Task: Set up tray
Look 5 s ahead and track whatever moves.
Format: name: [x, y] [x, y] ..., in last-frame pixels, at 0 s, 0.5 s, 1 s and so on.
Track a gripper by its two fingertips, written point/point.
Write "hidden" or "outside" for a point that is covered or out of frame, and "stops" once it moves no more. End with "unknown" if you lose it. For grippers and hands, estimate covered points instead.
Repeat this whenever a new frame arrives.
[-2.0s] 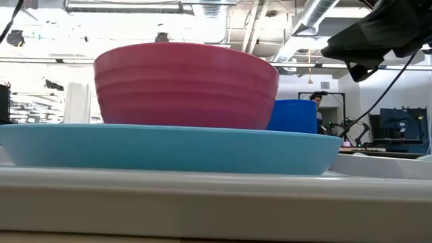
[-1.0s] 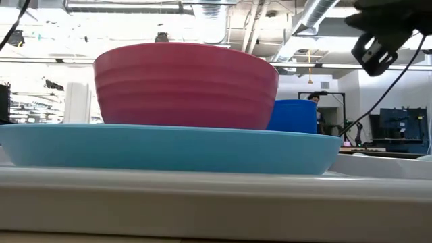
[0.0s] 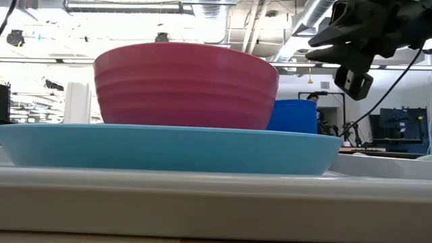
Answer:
robot's right gripper: [308, 47]/[306, 56] [318, 41]/[313, 49] outside outside outside outside outside/[288, 7] [335, 19]/[321, 42] [424, 90]/[397, 99] outside/[400, 164] [401, 180]/[381, 171]

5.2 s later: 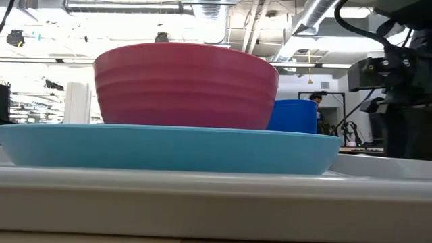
green folded towel: hidden hidden [417, 136] [326, 62] [255, 21] [213, 31] [171, 42] [121, 67] [50, 104] [9, 134] [5, 147]
robot's right gripper: [402, 187]/[387, 180] [410, 179]/[408, 179] outside outside outside [131, 29]/[132, 29] [146, 32]/[146, 32] [128, 43]/[128, 43] [73, 32]/[77, 34] [43, 7]/[62, 22] outside

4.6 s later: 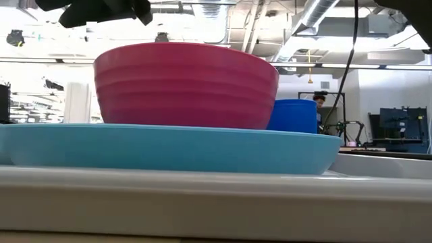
green folded towel: [5, 147] [5, 147] [5, 147] [5, 147] [10, 146] [18, 144] stops
light blue plate: [169, 148] [169, 148] [169, 148] [169, 148] [180, 148] [198, 148] stops
pink bowl: [186, 92] [186, 92] [186, 92] [186, 92] [195, 93] [209, 94] stops
robot's right gripper: [44, 6]/[64, 22] outside outside outside outside outside outside outside outside stops

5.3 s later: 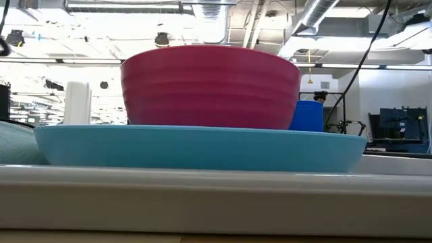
green folded towel: [19, 144] [19, 144] [19, 144] [19, 144] [18, 145] [16, 141] [14, 133] [9, 131] [3, 128] hidden hidden

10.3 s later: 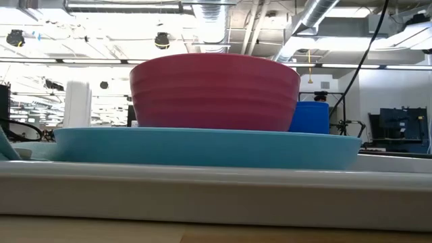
green folded towel: [5, 146] [18, 144] [31, 143] [41, 141] [46, 140] [47, 140] [48, 139] [50, 139] stops
gray tray: [222, 185] [223, 182] [225, 180] [225, 178] stops
light blue plate: [207, 148] [215, 148] [222, 148] [227, 148] stops
pink bowl: [215, 99] [220, 101] [226, 103] [229, 105] stops
dark blue cup: [304, 128] [310, 129] [315, 129] [319, 129] stops

